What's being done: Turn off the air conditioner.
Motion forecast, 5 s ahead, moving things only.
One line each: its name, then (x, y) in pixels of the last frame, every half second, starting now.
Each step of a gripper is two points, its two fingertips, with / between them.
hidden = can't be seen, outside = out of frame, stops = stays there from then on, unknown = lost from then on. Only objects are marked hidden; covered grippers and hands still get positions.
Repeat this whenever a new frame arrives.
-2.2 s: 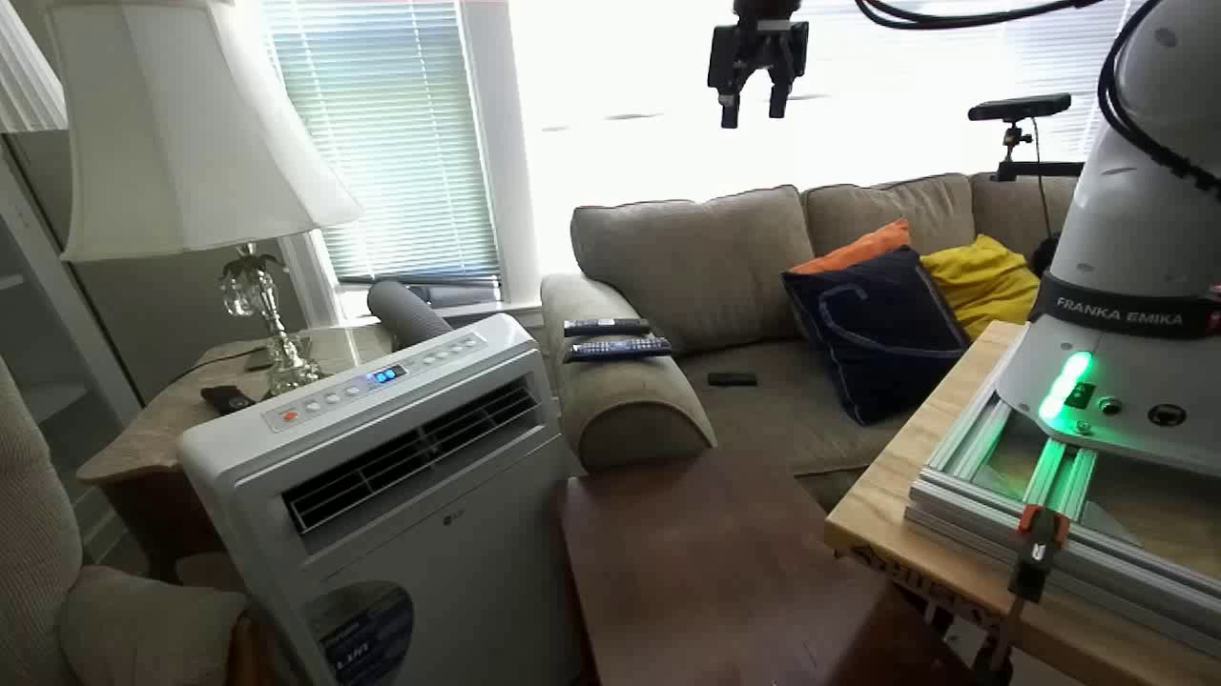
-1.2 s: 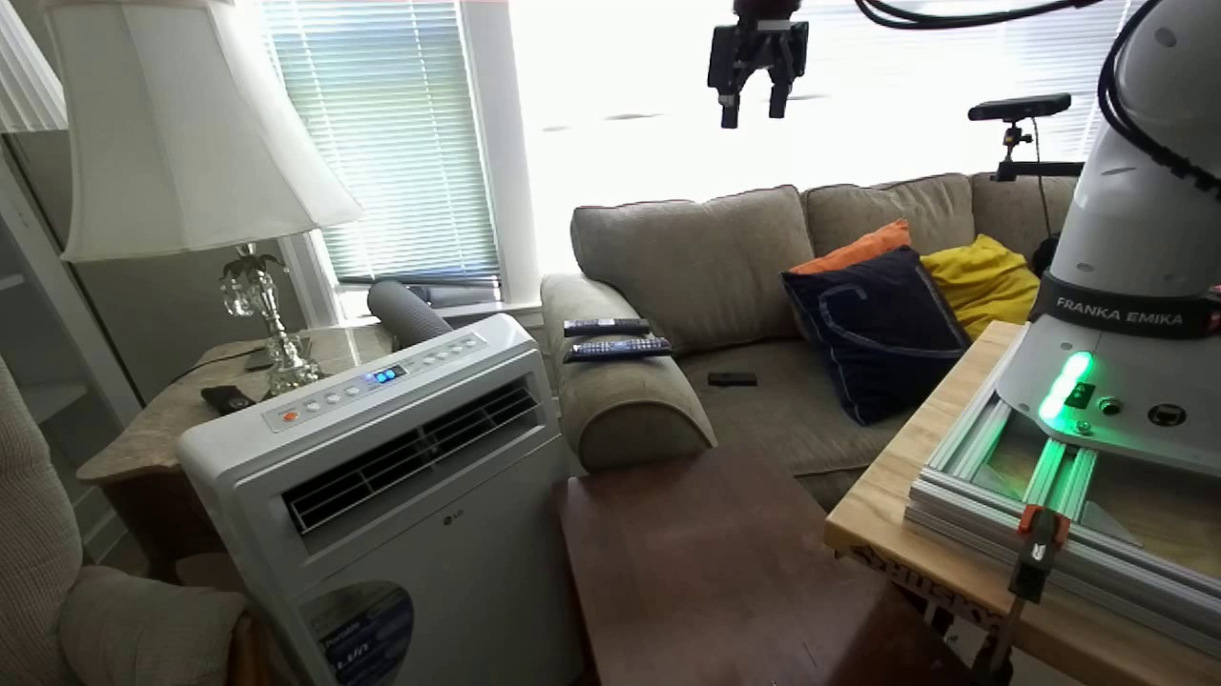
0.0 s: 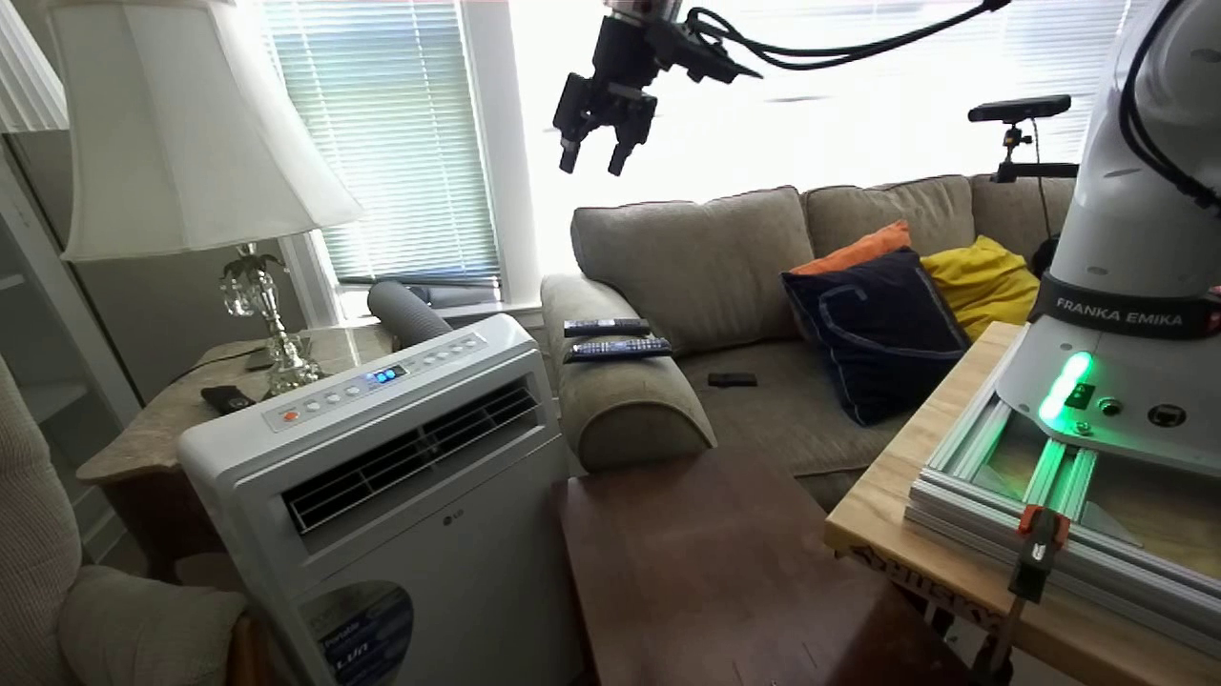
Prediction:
gripper: (611, 174)/(567, 172) (499, 189)/(446, 183) (462, 198)/(404, 191) (480, 201)/(424, 199) (421, 245)/(362, 250) (336, 299)/(287, 308) (286, 340)/(273, 343) (286, 373)/(286, 373) (282, 389)/(281, 389) (285, 399)/(284, 399) (284, 402)/(284, 402)

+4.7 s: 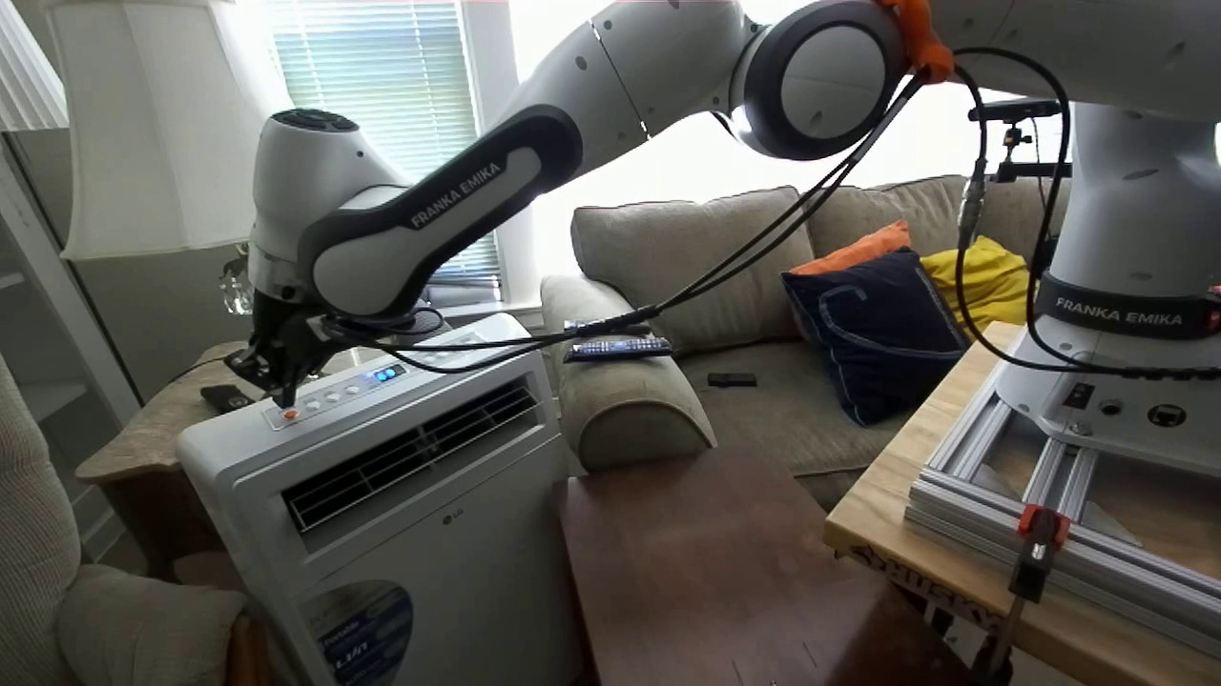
gripper: (285, 401)/(284, 402) (286, 404)/(286, 404) (293, 409)/(293, 409) (294, 411)/(293, 411) (288, 408)/(287, 408) (287, 409)/(287, 410) (287, 409)/(287, 410) (243, 331)/(242, 331) (280, 206)/(242, 209) (313, 135)/(234, 135) (324, 89)/(240, 80)

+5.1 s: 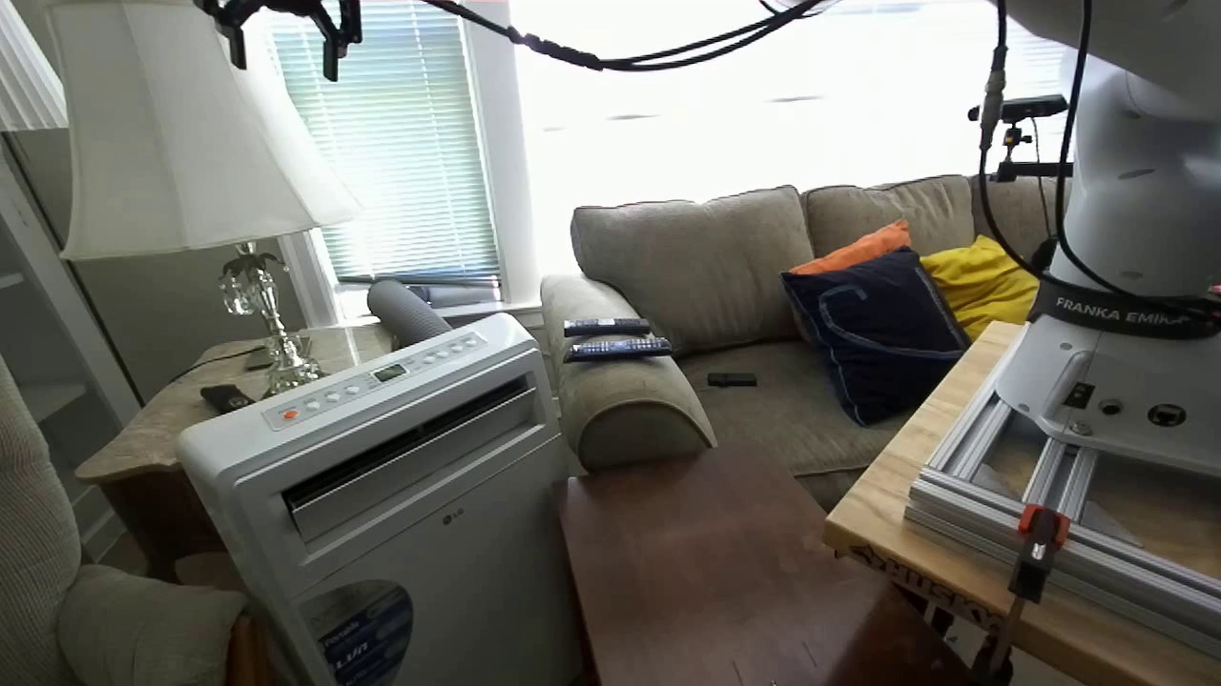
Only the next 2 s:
gripper: (330, 78)/(246, 67) (331, 23)/(246, 1) outside outside outside

